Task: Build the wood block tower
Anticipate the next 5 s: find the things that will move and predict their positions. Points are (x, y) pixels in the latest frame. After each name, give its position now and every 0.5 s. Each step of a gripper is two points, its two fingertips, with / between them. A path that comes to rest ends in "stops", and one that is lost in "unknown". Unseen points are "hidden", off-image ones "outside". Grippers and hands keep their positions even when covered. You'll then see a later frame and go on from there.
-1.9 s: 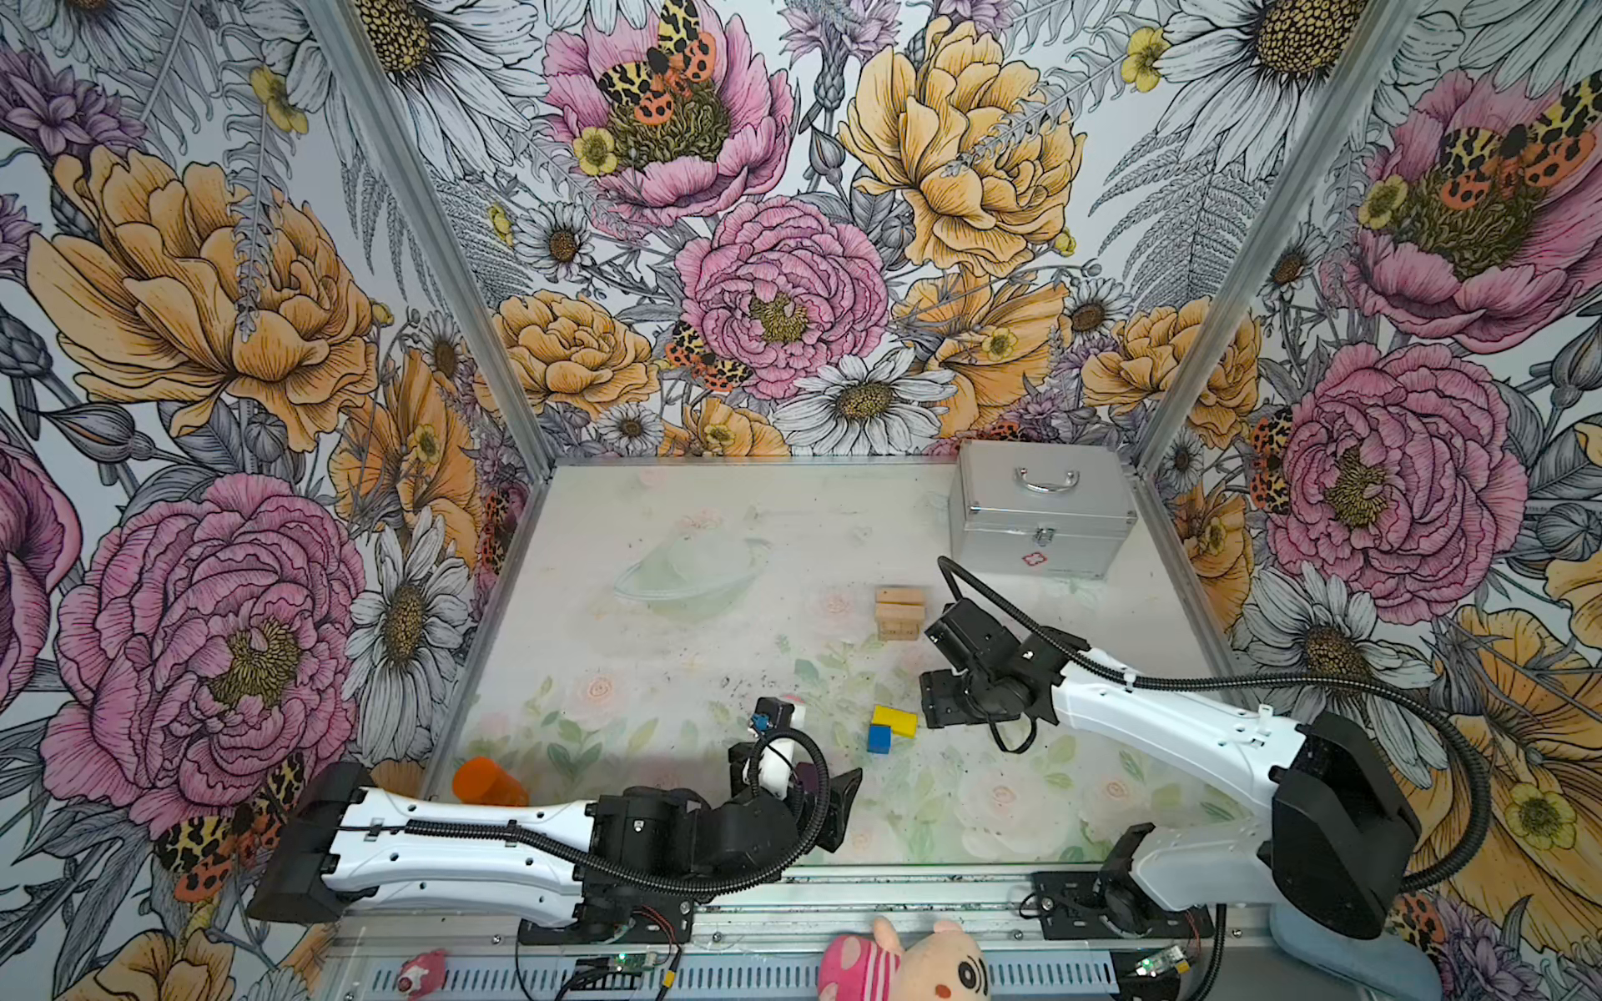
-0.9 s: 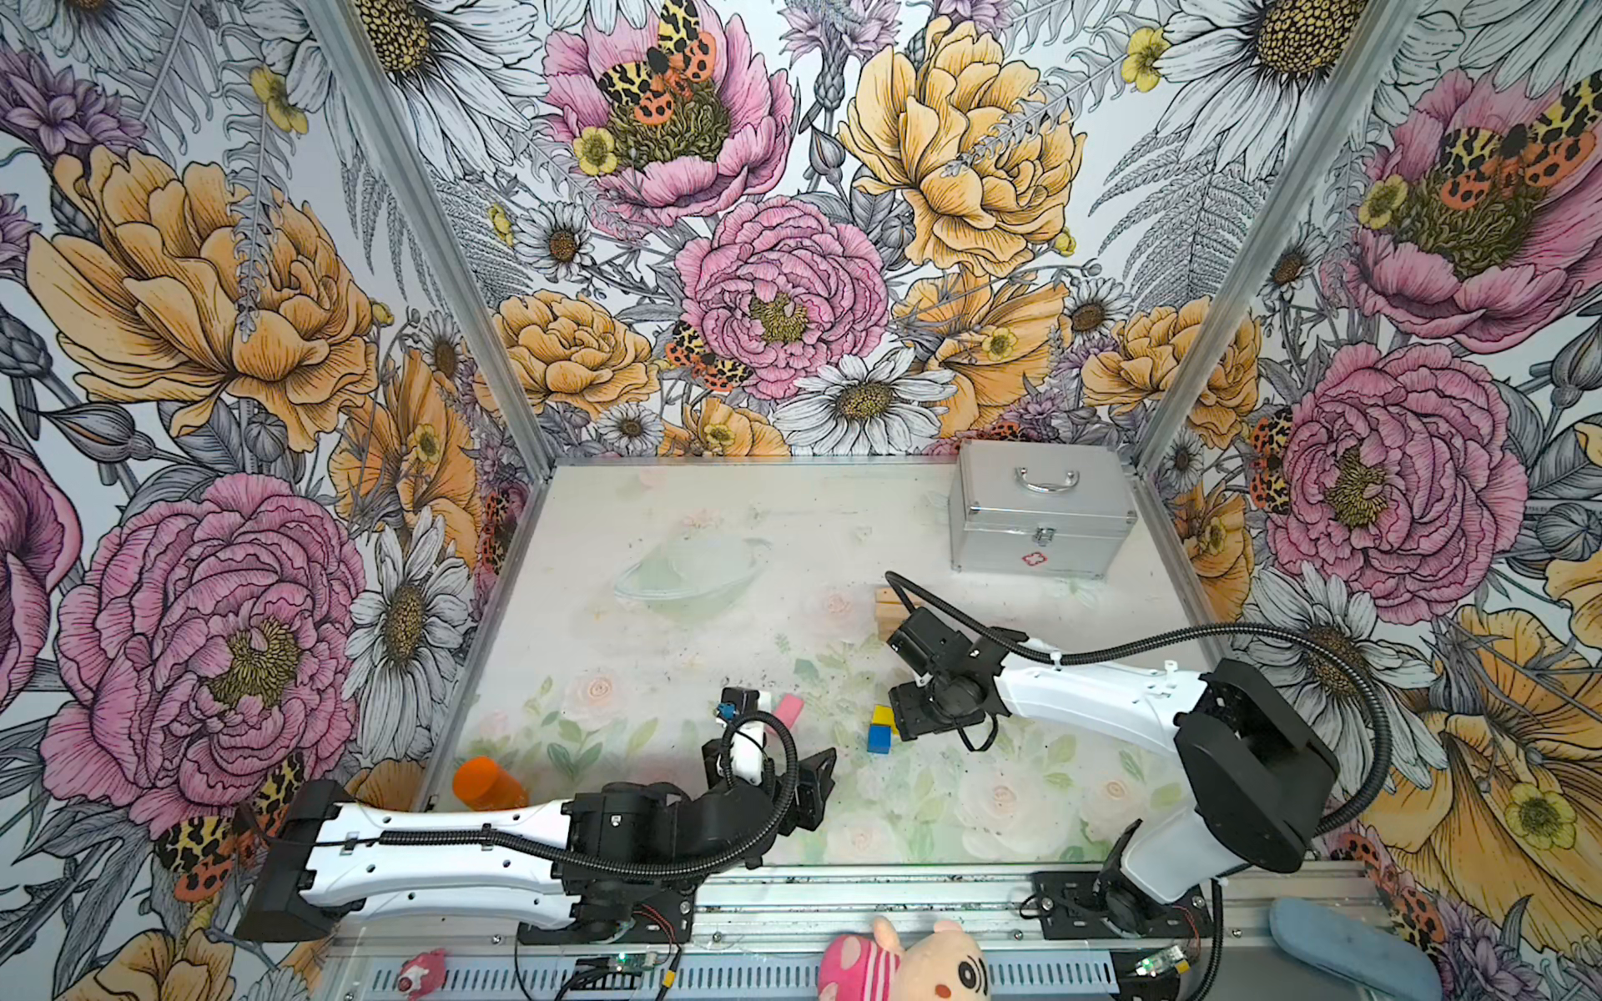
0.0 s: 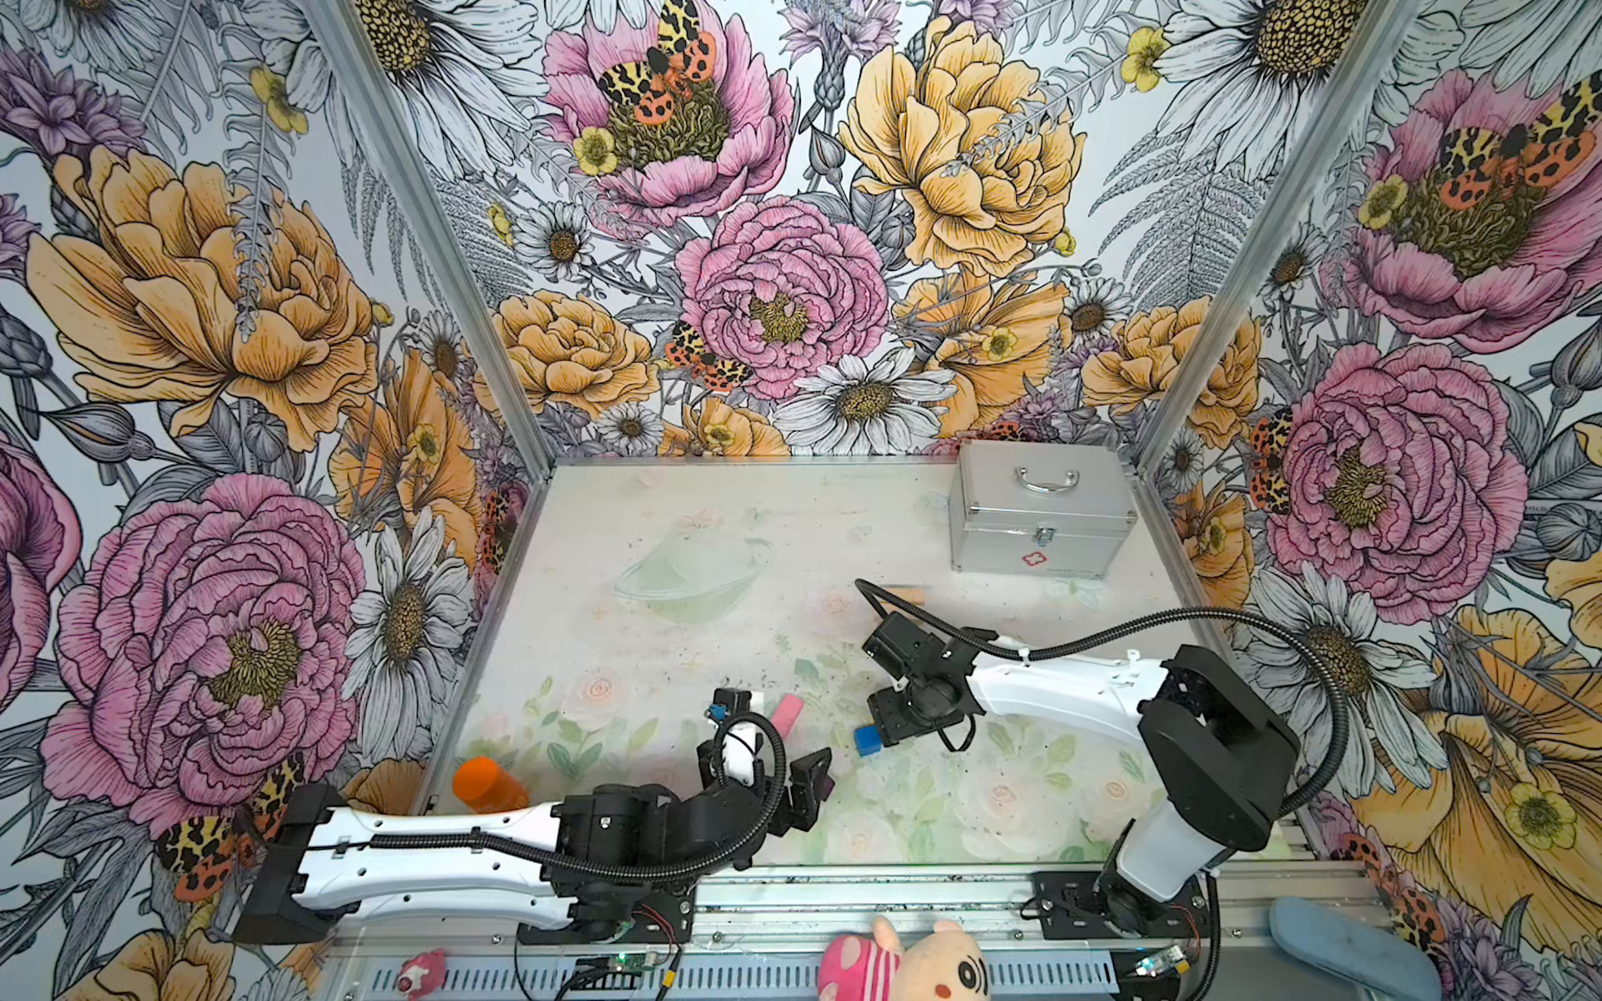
robot's left gripper: (763, 738)/(828, 754) (762, 738)/(826, 754) (761, 737)/(825, 753) (756, 739)/(819, 755) (754, 738)/(817, 754) (748, 730)/(812, 746) (743, 724)/(808, 739) (735, 702)/(800, 715) (740, 671)/(806, 684) (745, 651)/(808, 663) (745, 645)/(807, 657)
robot's right gripper: (879, 730)/(920, 716) (874, 726)/(909, 713) (875, 727)/(908, 716) (873, 731)/(906, 721) (877, 728)/(898, 720) (877, 724)/(895, 717) (879, 722)/(897, 716) (874, 684)/(893, 678) (890, 617)/(910, 616) (885, 609)/(904, 609) (881, 605)/(899, 606)

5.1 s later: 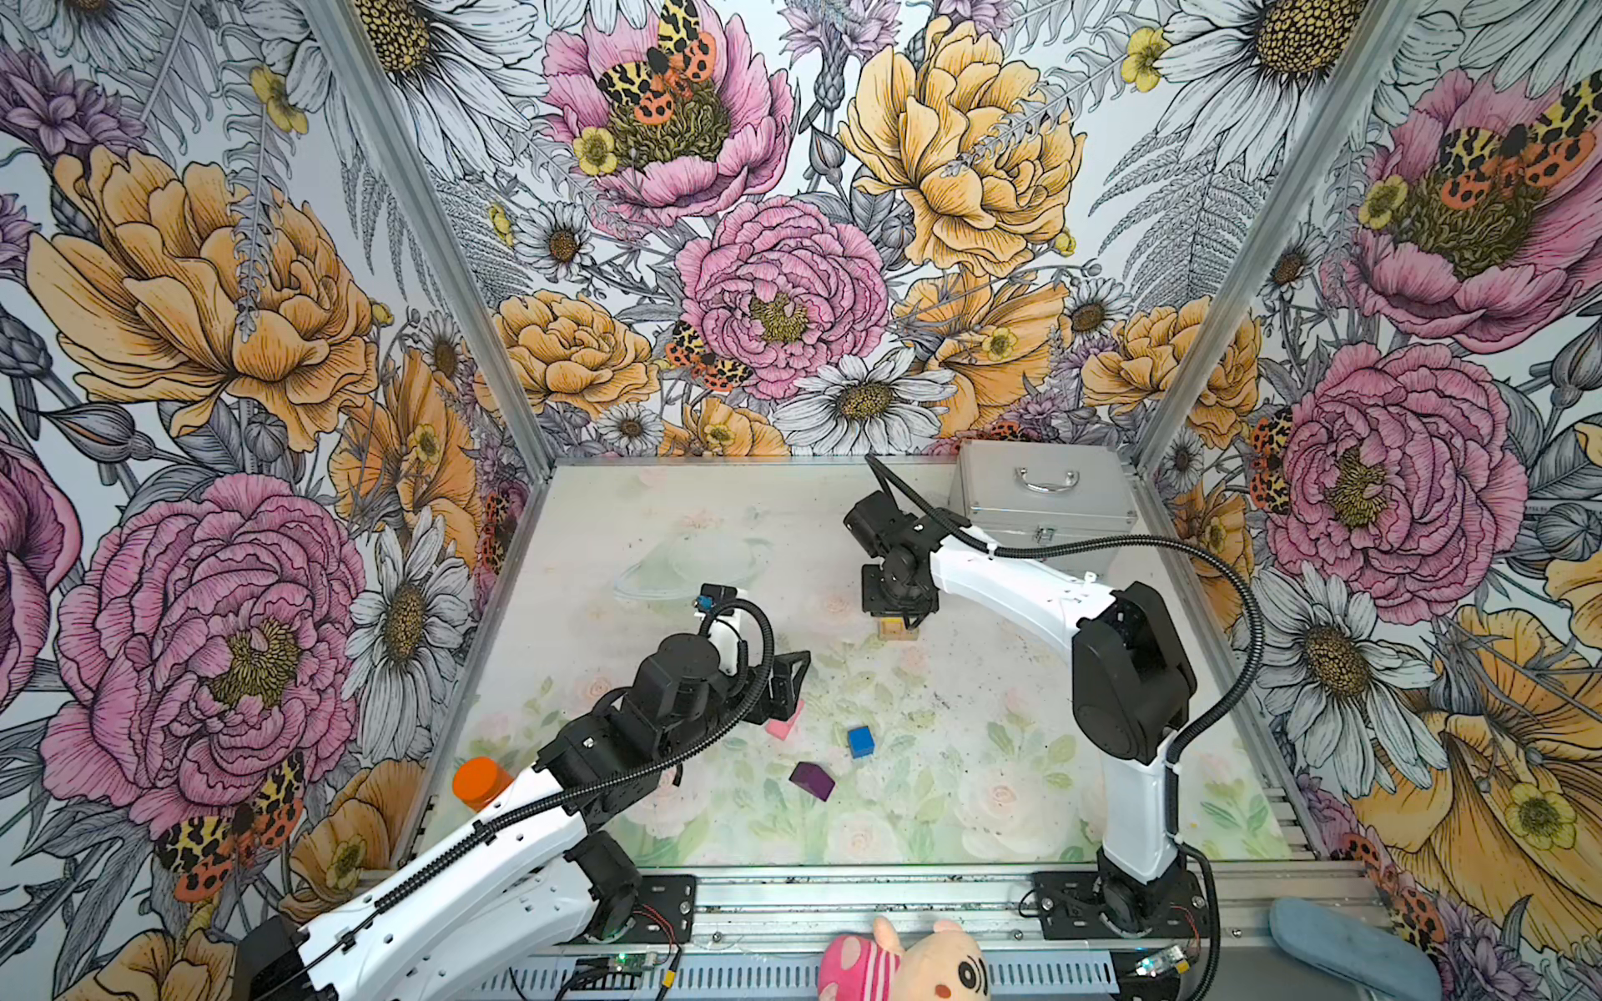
robot's left gripper: (745, 645)/(807, 657) (744, 642)/(806, 654) (744, 641)/(806, 652) (745, 641)/(806, 652) (745, 641)/(806, 652) (743, 639)/(805, 651) (743, 639)/(805, 651) (738, 641)/(800, 652) (744, 692)/(803, 702) (740, 739)/(802, 746) (744, 729)/(805, 729)
robot's right gripper: (882, 605)/(900, 606) (886, 604)/(904, 604) (886, 605)/(905, 606) (885, 605)/(906, 606) (881, 604)/(910, 604) (883, 605)/(905, 605) (881, 604)/(904, 604) (878, 587)/(911, 587) (882, 613)/(924, 611) (907, 659)/(954, 656) (921, 660)/(973, 658)

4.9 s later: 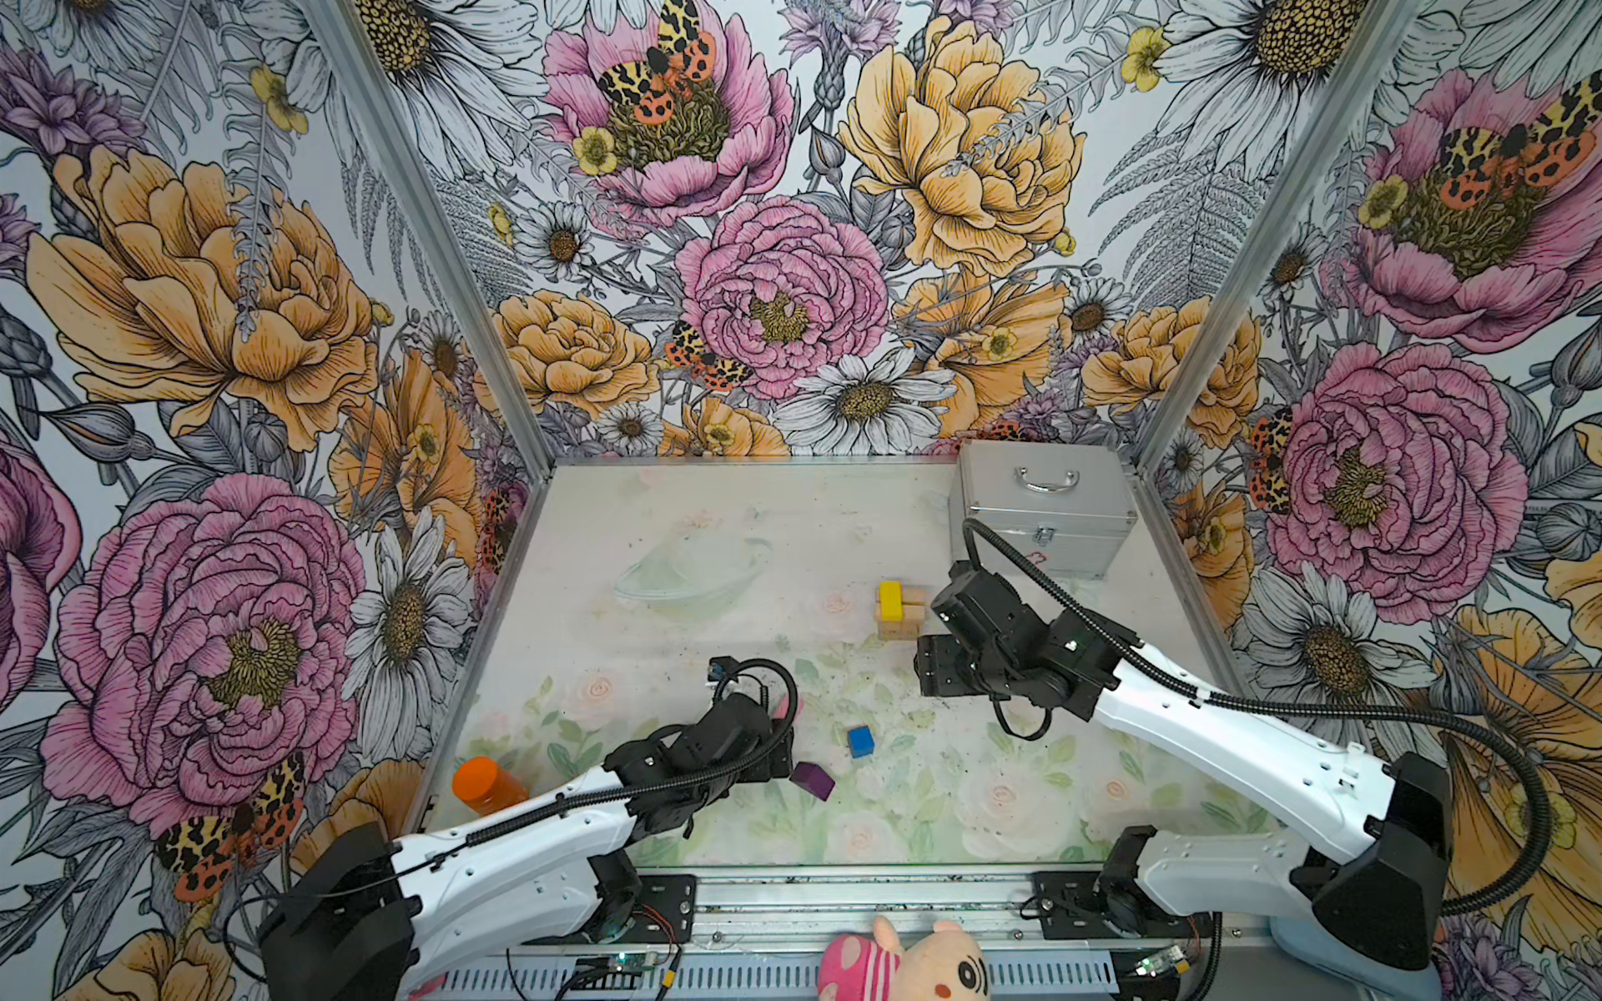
robot's left gripper: (731, 735)/(792, 733) (766, 721)/(825, 723) (795, 719)/(852, 722) (758, 711)/(815, 709) (714, 757)/(768, 749) (712, 763)/(764, 757) (709, 764)/(762, 759) (708, 764)/(760, 759) (705, 766)/(758, 761) (706, 748)/(764, 745) (739, 687)/(803, 689)
robot's right gripper: (918, 663)/(970, 661) (940, 653)/(991, 654) (949, 659)/(1000, 661) (934, 673)/(978, 671) (844, 688)/(882, 683) (803, 704)/(838, 697) (795, 710)/(829, 702) (798, 718)/(824, 710) (803, 717)/(822, 712) (823, 683)/(841, 679) (901, 620)/(919, 621)

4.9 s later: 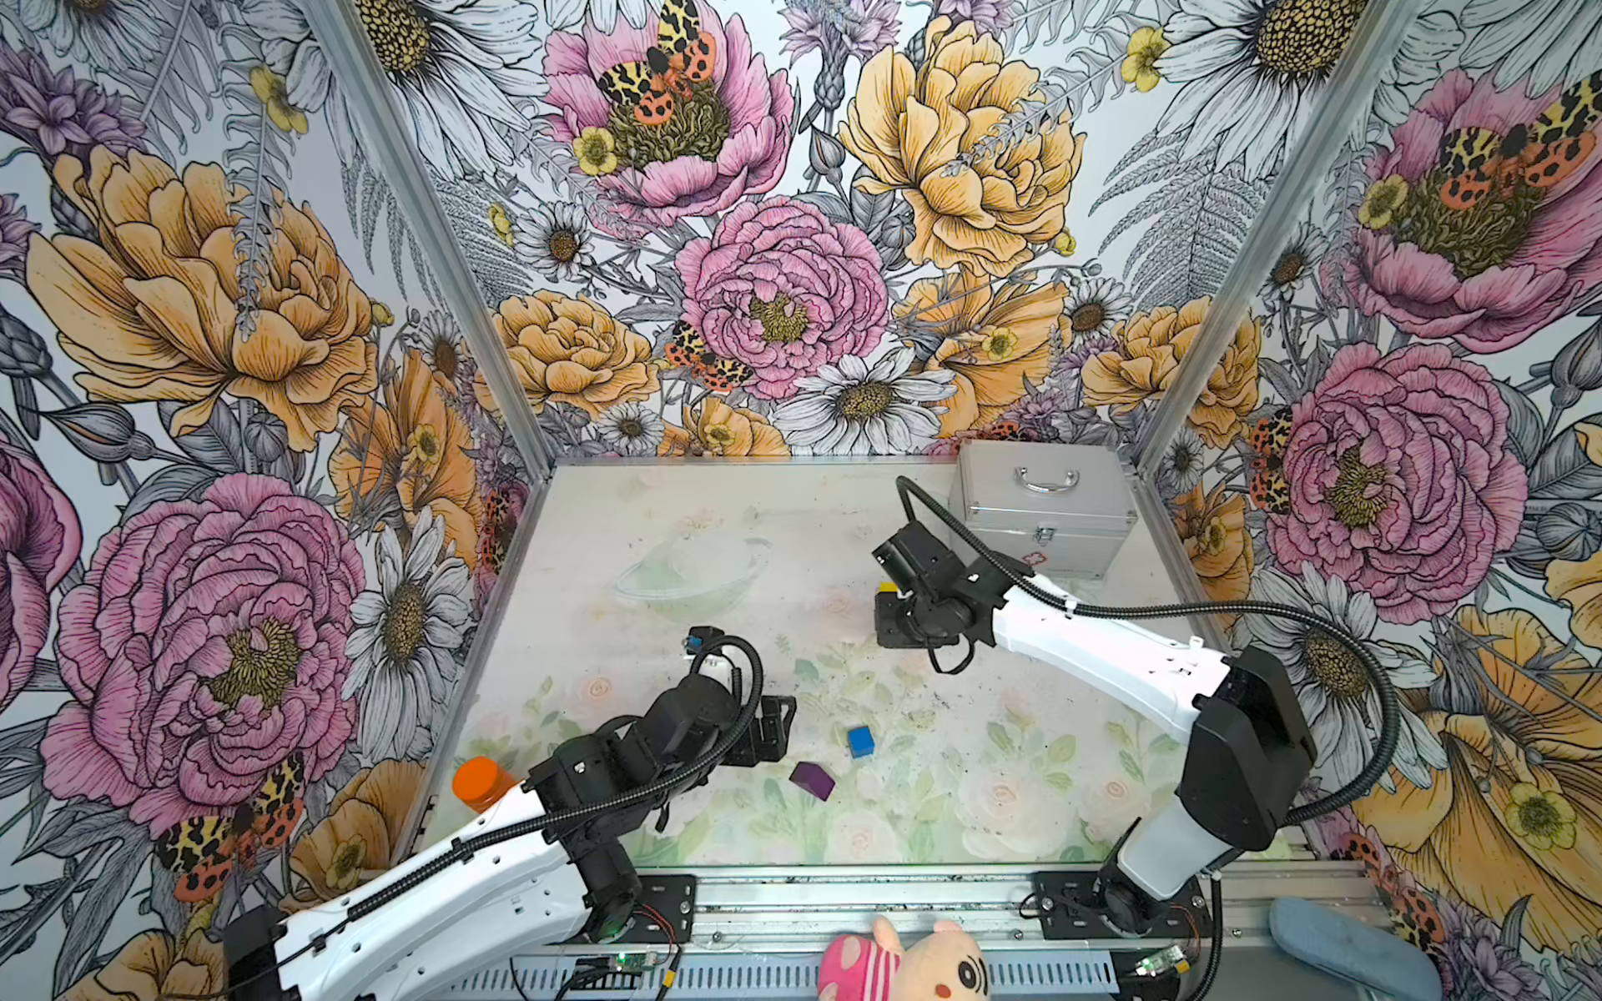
robot's left gripper: (730, 702)/(794, 703) (776, 640)/(838, 644) (777, 635)/(837, 639) (775, 632)/(836, 636) (775, 632)/(835, 636) (775, 632)/(835, 635) (775, 632)/(835, 635) (774, 629)/(834, 632) (762, 625)/(821, 629) stops
robot's right gripper: (883, 629)/(902, 629) (921, 608)/(939, 610) (911, 602)/(927, 604) (906, 604)/(923, 605) (906, 603)/(923, 605) (903, 604)/(922, 606) (903, 603)/(925, 605) (893, 598)/(933, 601) (878, 593)/(922, 594) stops

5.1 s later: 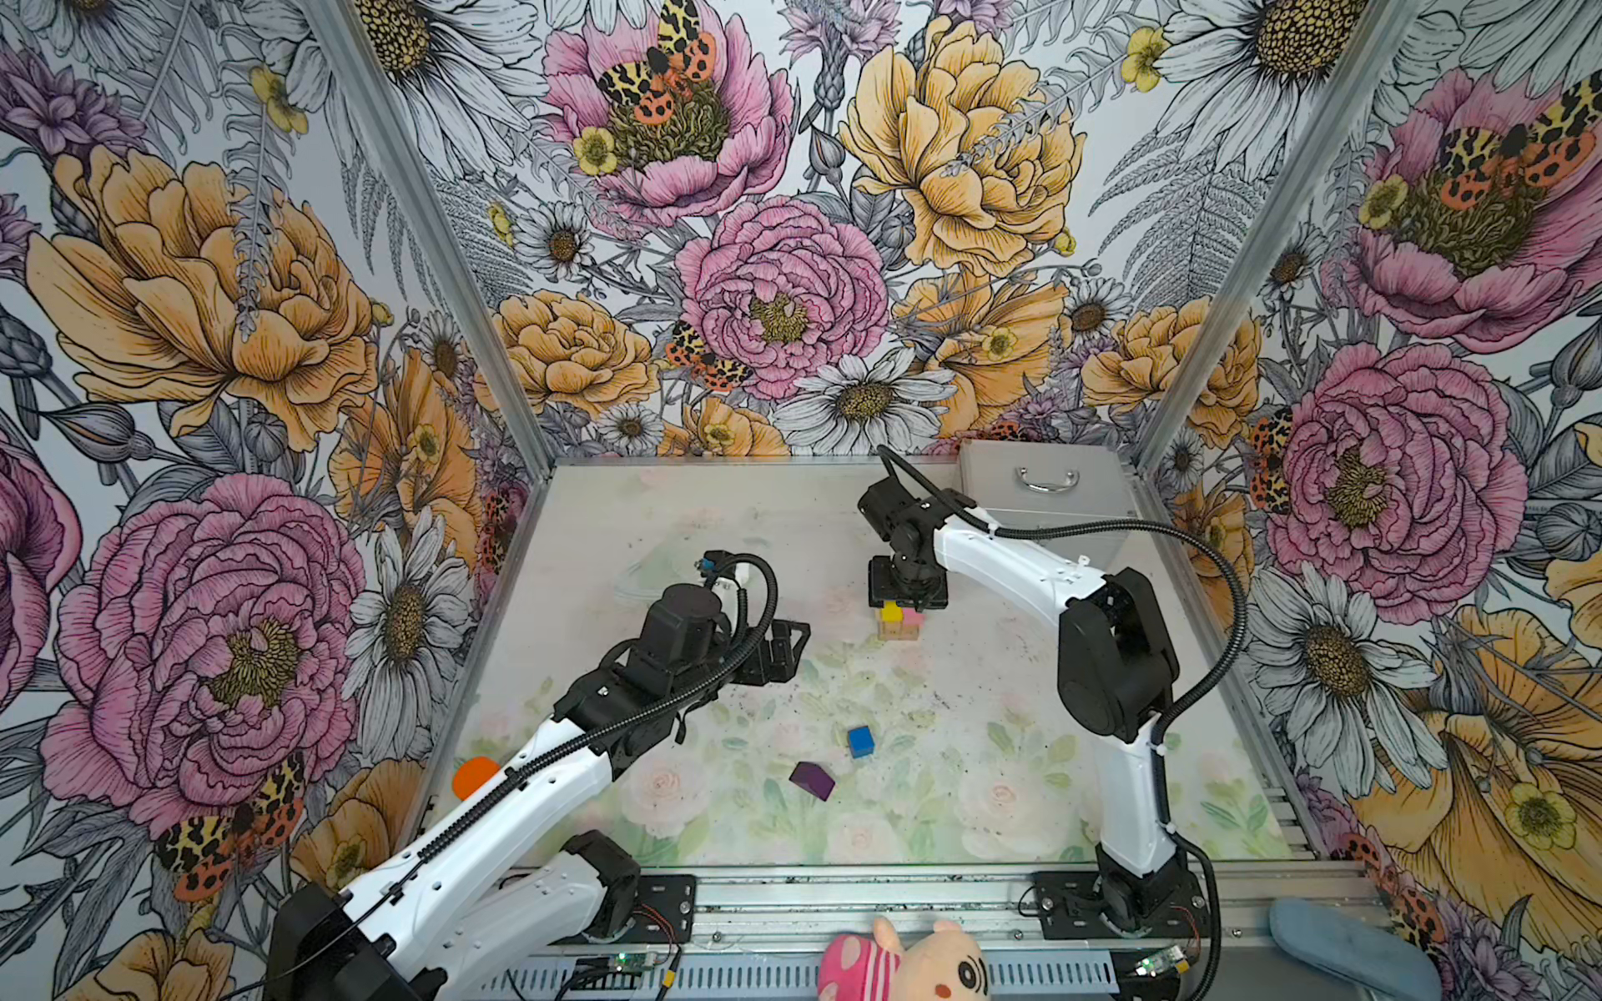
robot's left gripper: (750, 627)/(808, 631) (749, 627)/(807, 630) (747, 626)/(805, 629) (747, 626)/(805, 629) (743, 623)/(801, 626) (758, 690)/(814, 701) (757, 744)/(814, 756) stops
robot's right gripper: (881, 602)/(921, 603) (884, 601)/(920, 602) (883, 598)/(919, 599) (880, 600)/(922, 601) (885, 589)/(929, 590) (909, 637)/(957, 636) (890, 686)/(928, 681) (860, 707)/(895, 701) (849, 724)/(883, 717) (845, 735)/(875, 727) (847, 736)/(873, 730)

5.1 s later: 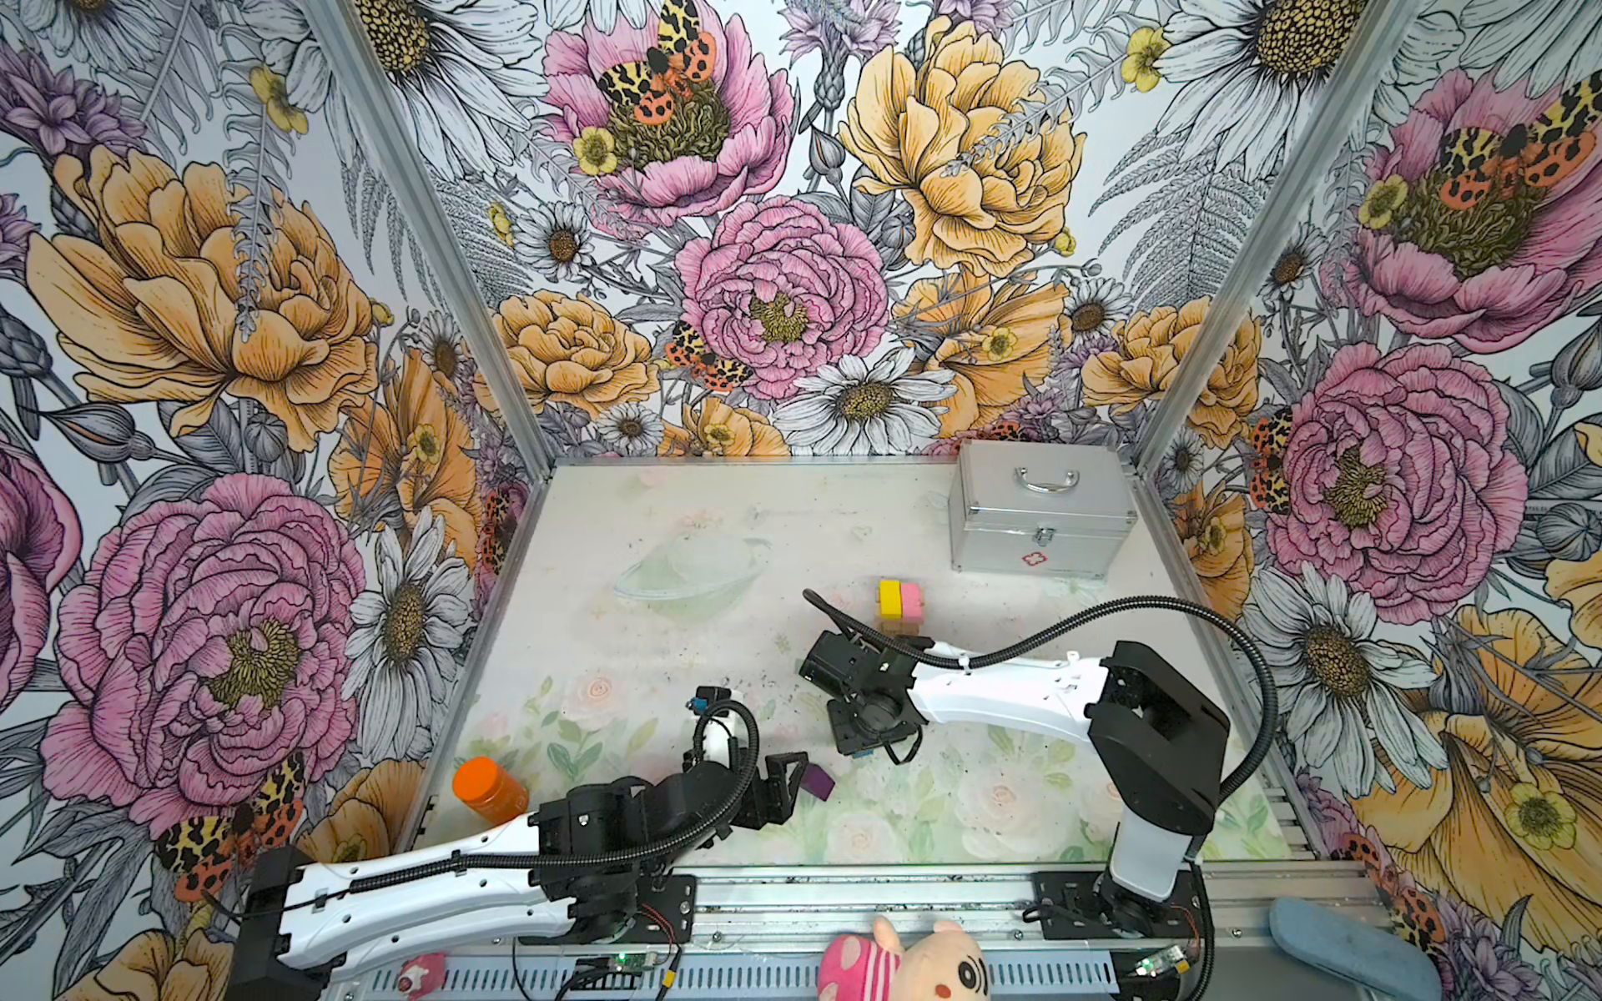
robot's left gripper: (749, 753)/(806, 760) (748, 752)/(805, 759) (748, 751)/(806, 759) (744, 748)/(803, 756) (742, 740)/(801, 747) (741, 735)/(801, 742) (740, 733)/(801, 739) (739, 720)/(801, 726) (738, 693)/(800, 697) (743, 665)/(805, 667) (747, 655)/(807, 658)
robot's right gripper: (847, 736)/(872, 730) (848, 737)/(873, 731) (850, 739)/(875, 733) (854, 743)/(879, 737) (855, 742)/(879, 736) (862, 745)/(884, 740) (867, 737)/(886, 733) (883, 715)/(902, 712) (899, 655)/(919, 654) (900, 614)/(920, 614) (899, 600)/(918, 599)

